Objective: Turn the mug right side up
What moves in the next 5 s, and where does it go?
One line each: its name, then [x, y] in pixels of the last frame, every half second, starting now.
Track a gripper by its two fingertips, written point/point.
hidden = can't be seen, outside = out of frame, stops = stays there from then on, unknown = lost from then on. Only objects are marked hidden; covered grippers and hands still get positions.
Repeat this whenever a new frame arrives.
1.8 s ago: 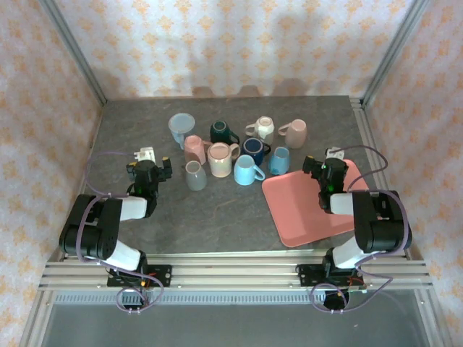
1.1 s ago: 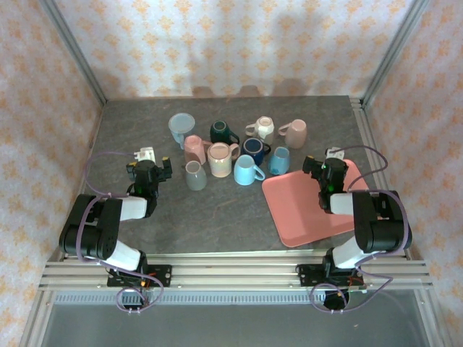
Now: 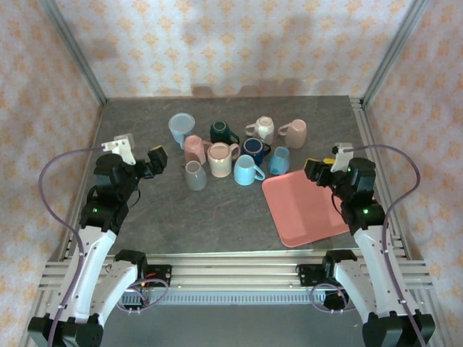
light blue mug: [247, 170] [247, 170] [247, 170] [247, 170] [247, 170] [246, 170] [245, 170] [245, 169] [248, 149] [250, 113] [249, 105]
left gripper: [148, 155]/[160, 147] [162, 165]/[171, 156] [176, 175]/[182, 166] [179, 177]/[184, 168] [179, 177]/[184, 168] [179, 178]/[184, 168] [179, 178]/[184, 168] [179, 176]/[184, 166] [183, 170]/[188, 158] [196, 161]/[201, 142] [214, 146]/[215, 128]
right gripper: [307, 160]/[325, 159] [284, 170]/[298, 164] [260, 180]/[270, 170] [255, 178]/[264, 168] [256, 176]/[263, 168] [256, 176]/[262, 170] [256, 176]/[260, 172] [257, 175]/[260, 171] [257, 159]/[259, 154] [253, 127]/[255, 121] [249, 117]/[253, 110]

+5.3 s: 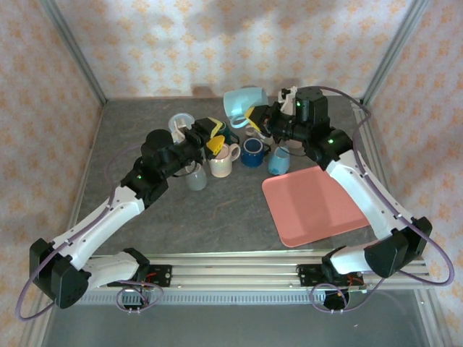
light blue mug: [245, 105] [242, 108] [239, 112] [234, 113] [237, 116] [239, 115] [240, 114] [245, 123] [254, 138] [263, 153] [277, 167]
left gripper: [224, 137]/[222, 124] [229, 137]/[226, 125] [234, 137]/[231, 126] [231, 135]/[229, 128] [232, 136]/[230, 129] [233, 134]/[232, 128] [234, 131]/[234, 126] [238, 139]/[239, 135] [246, 153]/[247, 148] [254, 166]/[256, 161] [268, 178]/[269, 174]
right gripper: [245, 117]/[250, 110] [243, 119]/[248, 112] [239, 124]/[243, 118] [234, 126]/[238, 119] [235, 129]/[240, 123] [237, 128]/[240, 121] [238, 131]/[239, 121] [259, 138]/[255, 125] [291, 144]/[282, 130] [317, 150]/[306, 135] [324, 157]/[312, 143]

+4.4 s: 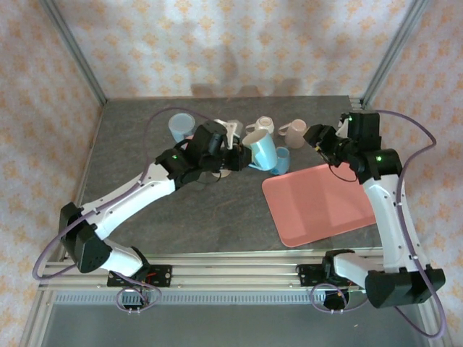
light blue mug: [260, 150] [274, 164] [288, 178] [300, 184] [308, 181] stops
left gripper: [252, 163]/[253, 159] [265, 176]/[266, 171] [278, 188]/[279, 184] [290, 193]/[290, 188] [298, 190]/[297, 185] [306, 188]/[296, 181] [293, 187]/[276, 178] [261, 190]/[240, 179] [242, 193]/[221, 183] [237, 196]/[217, 185] [233, 200]/[214, 187]
right gripper: [316, 148]/[305, 134] [323, 155]/[310, 141] [329, 163]/[316, 149] [333, 167]/[320, 153] [333, 166]/[320, 153] [334, 166]/[321, 153] [327, 178]/[313, 163] [312, 186]/[298, 172] [303, 188]/[292, 175] stops

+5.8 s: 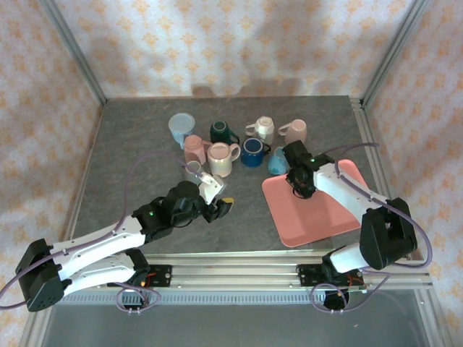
light blue mug: [310, 178] [315, 174] [333, 169] [342, 167] stops
blue mug with yellow flower: [279, 160] [279, 160] [279, 160] [279, 160] [279, 160] [279, 160] [279, 160] [279, 160] [277, 160] [272, 159] [267, 158]
left gripper: [234, 200]/[214, 187] [234, 200]/[214, 187] [235, 199]/[216, 185] [236, 199]/[218, 185] [237, 198]/[219, 183] [232, 193]/[216, 180] [223, 186]/[208, 175] [221, 185]/[207, 176] [221, 185]/[206, 178] stops
right gripper: [298, 184]/[295, 180] [302, 181]/[299, 177] [321, 178]/[318, 175] [330, 176]/[327, 173] [333, 177]/[327, 170] [323, 175]/[314, 165] [305, 171]/[295, 159] [299, 166]/[286, 154] [296, 161]/[282, 149] [296, 157]/[282, 147] [296, 154]/[281, 145]

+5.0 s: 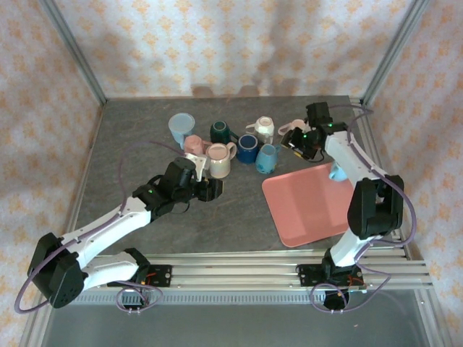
blue mug with yellow flower: [267, 158] [267, 158] [266, 159] [257, 167] [251, 173] [251, 173] [251, 174] [251, 175] [251, 177] [251, 179] [249, 174]
right gripper: [296, 154]/[281, 145] [291, 149]/[280, 145] [283, 151]/[276, 148] [276, 158]/[269, 155] [277, 155]/[271, 150] [273, 171]/[277, 159] [269, 171]/[271, 160] [265, 172]/[264, 161] [262, 173]/[261, 164] stops

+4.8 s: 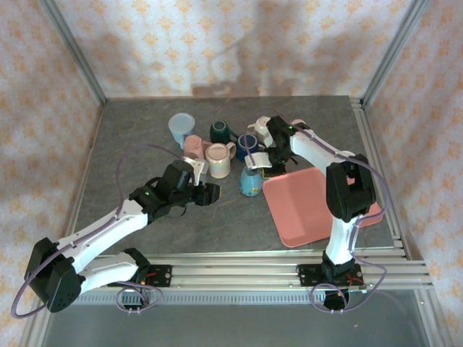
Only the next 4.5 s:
blue mug with yellow flower: [251, 180] [247, 165] [252, 147] [260, 129] [268, 111] [269, 113] stops
left gripper: [220, 192]/[205, 183] [217, 187]/[201, 179] [222, 174]/[211, 165] [230, 159]/[225, 149] [237, 145]/[238, 132] [250, 140]/[251, 128] [255, 140]/[256, 127] [256, 138]/[257, 128] stops
right gripper: [262, 176]/[261, 171] [259, 167]/[261, 161] [261, 155]/[263, 149] [263, 142]/[266, 136] [265, 129]/[269, 123] stops

